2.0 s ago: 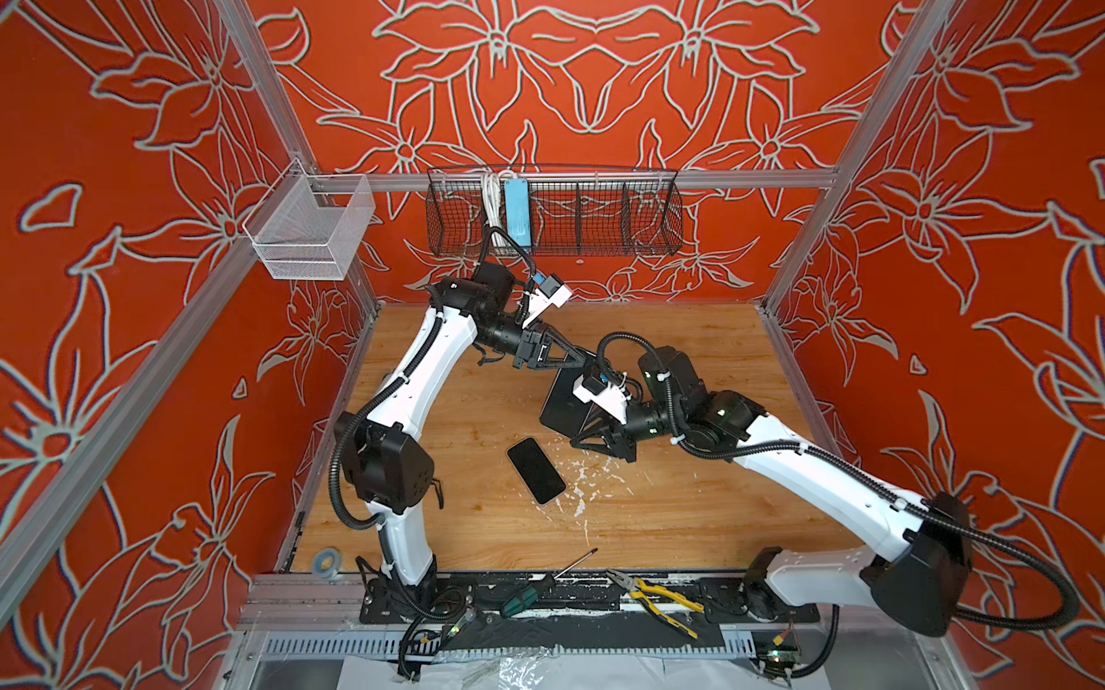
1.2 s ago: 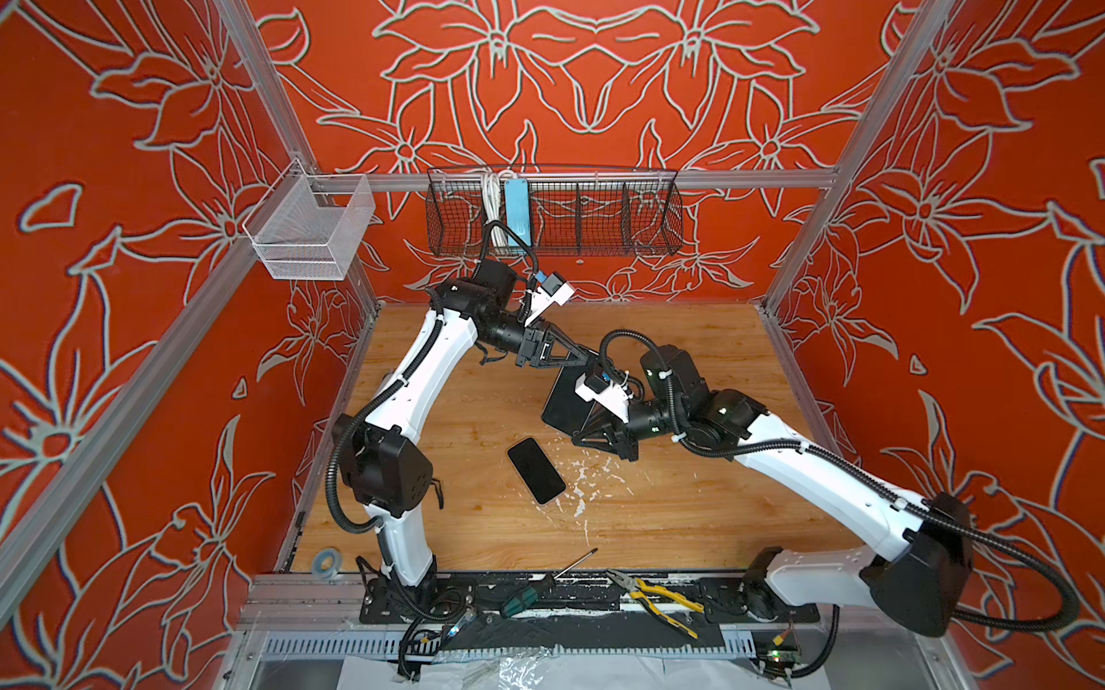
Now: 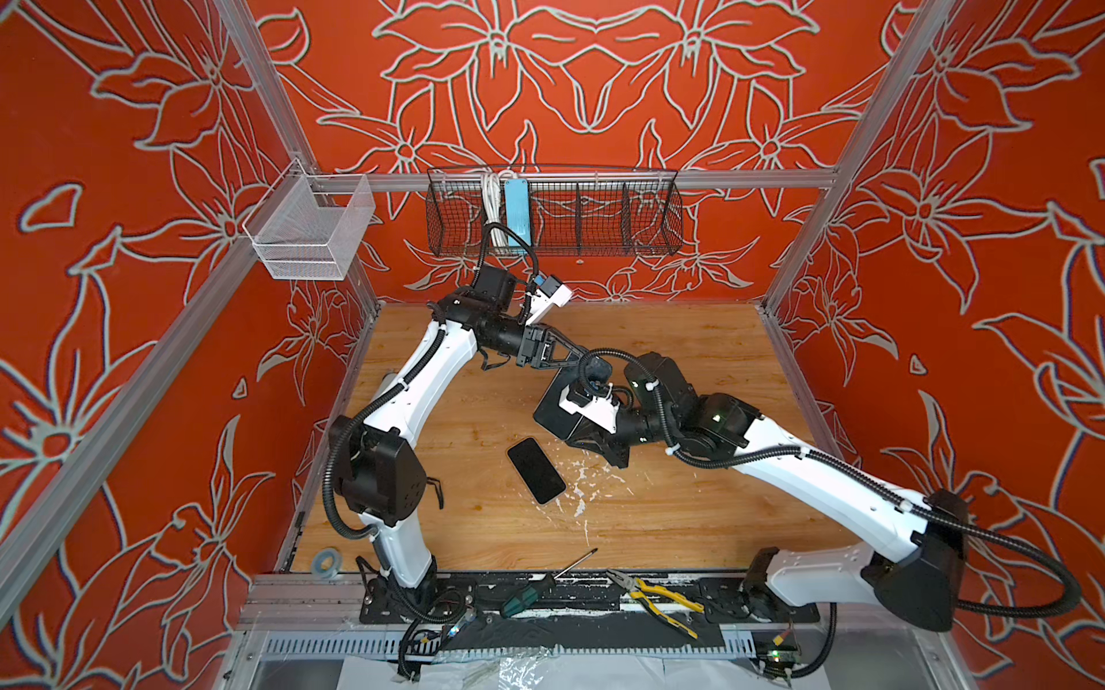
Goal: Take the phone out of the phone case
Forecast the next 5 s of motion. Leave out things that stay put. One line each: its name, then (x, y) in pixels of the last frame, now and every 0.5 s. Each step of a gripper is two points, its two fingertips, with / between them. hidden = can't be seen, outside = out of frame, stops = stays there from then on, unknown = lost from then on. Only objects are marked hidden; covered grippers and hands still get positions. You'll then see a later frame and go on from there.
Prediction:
black smartphone: (565, 398) (570, 393) (578, 383) (582, 352) (563, 353) (555, 366) (567, 366) stops
black phone case: (565, 398) (570, 393) (578, 383) (582, 352) (563, 353) (555, 366) (567, 366) stops
robot's left gripper: (587, 359)/(586, 359) (587, 355)/(586, 356) (591, 351)/(590, 352) (587, 323)/(587, 323) (557, 315)/(558, 313) (533, 348)/(534, 345) (546, 347)/(546, 345) (552, 346)/(552, 344) stops
robot's right gripper: (564, 442)/(565, 438) (566, 430)/(567, 426) (579, 420)/(581, 415) (592, 414)/(600, 400) (604, 403)/(619, 388) (616, 399)/(631, 402) (602, 395)/(611, 404) (599, 399)/(606, 408) (591, 406)/(599, 412) (588, 398)/(594, 403) (588, 396)/(593, 401)

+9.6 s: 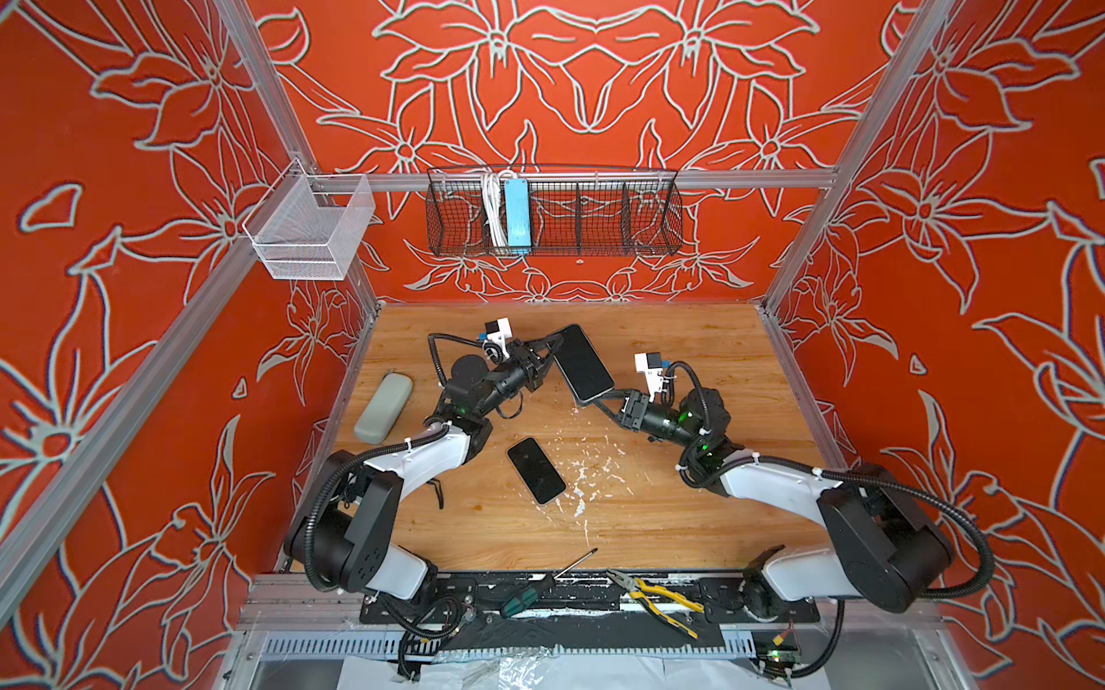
robot's left gripper: (563, 342)/(563, 340) (563, 340)/(563, 338) (565, 341)/(564, 339) (566, 342)/(565, 341) (569, 347)/(568, 341) (574, 350)/(573, 342) (575, 354)/(575, 342) (568, 360)/(570, 346) (568, 362)/(571, 348) stops

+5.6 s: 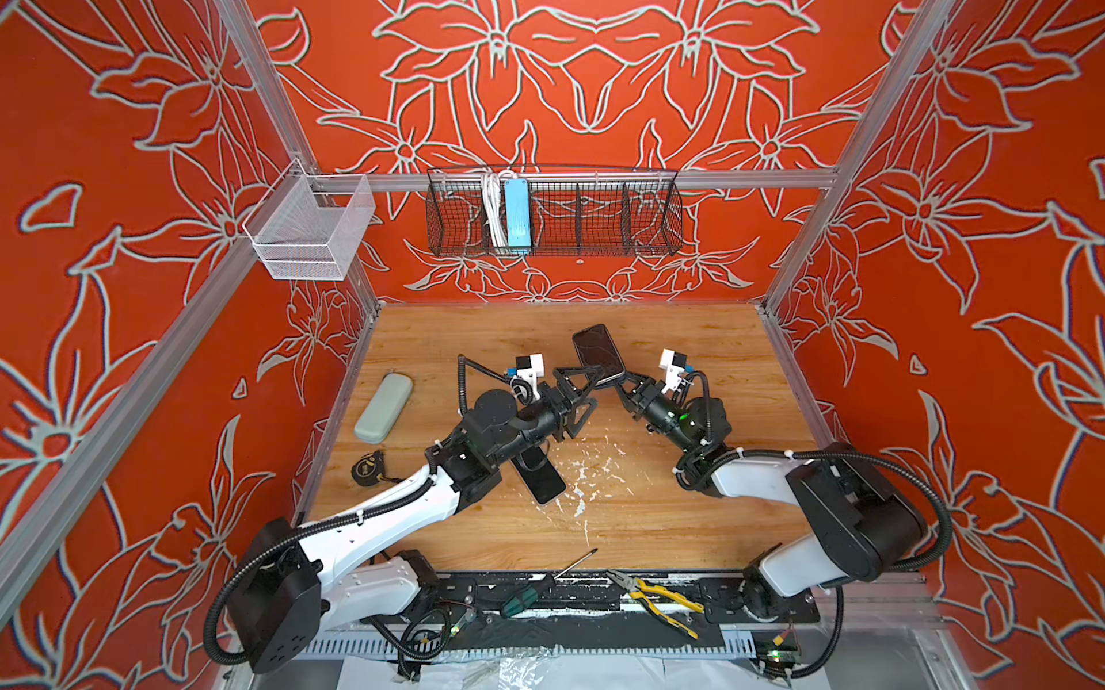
robot's left gripper: (596, 398)/(602, 370) (602, 393)/(608, 364) (602, 390)/(607, 361) (605, 388)/(610, 359) (607, 387)/(612, 358) (609, 386)/(613, 357) (608, 385)/(612, 357) (607, 384)/(610, 355) (602, 379)/(606, 356) stops

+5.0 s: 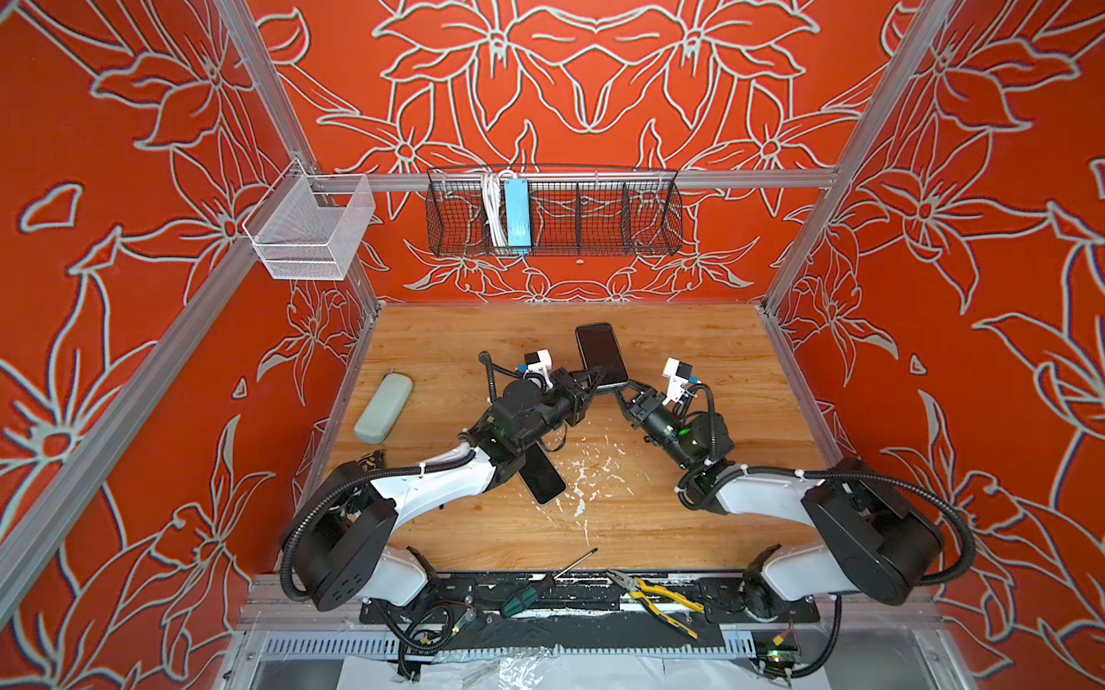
black smartphone: (601, 355) (604, 354) (607, 354) (610, 354) (620, 357) (626, 357) (620, 353) (608, 350) (602, 351) stops
black phone case: (601, 359) (604, 357) (606, 357) (608, 357) (603, 362) (604, 369) (626, 378) (661, 401) (675, 430) (680, 437) (682, 440)
robot's left gripper: (602, 372)/(603, 370) (607, 372)/(607, 370) (610, 372)/(610, 370) (613, 372)/(613, 370) (614, 373)/(614, 371) (626, 377)/(626, 375) (618, 369)/(619, 368) (607, 367)/(607, 365) (599, 373)/(599, 371) stops
robot's right gripper: (609, 377)/(609, 378) (611, 376)/(611, 376) (612, 379)/(612, 380) (613, 382)/(613, 382) (612, 383)/(612, 384) (614, 386)/(614, 386) (630, 399)/(631, 400) (673, 416)/(674, 417) (685, 445)/(686, 446) (689, 450)/(690, 452) (690, 446)/(699, 454)

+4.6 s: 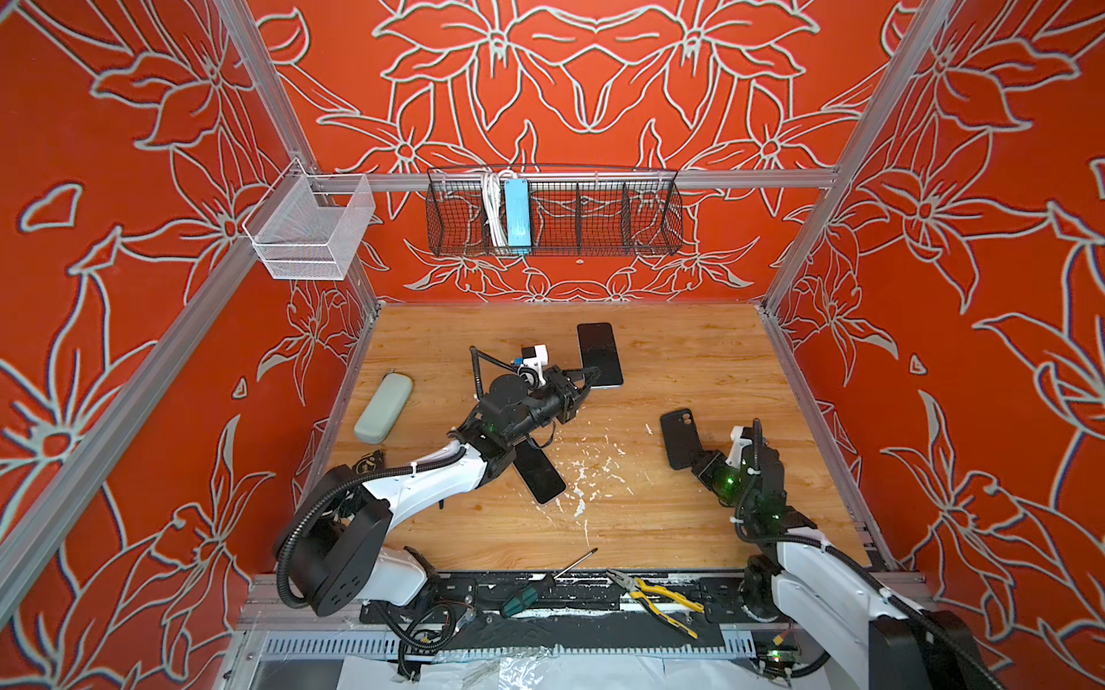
black smartphone: (599, 354) (599, 354) (597, 362) (609, 393) (613, 407) (616, 420) (615, 427) (615, 433) stops
robot's left gripper: (599, 374)/(599, 372) (598, 374)/(598, 372) (596, 380)/(597, 379) (606, 409)/(607, 407) (614, 430)/(615, 429) (615, 438)/(616, 437) (614, 443)/(615, 442) (612, 448)/(615, 445) (611, 450)/(615, 444) (610, 455)/(615, 449) (610, 435)/(628, 422)
robot's right gripper: (689, 451)/(690, 452) (690, 446)/(700, 455) (698, 440)/(712, 452) (685, 428)/(711, 449) (684, 425)/(709, 445) (684, 426)/(709, 446) (685, 426)/(710, 446) (685, 428)/(710, 447) (685, 428)/(710, 447) (685, 430)/(710, 449) (680, 425)/(711, 439)

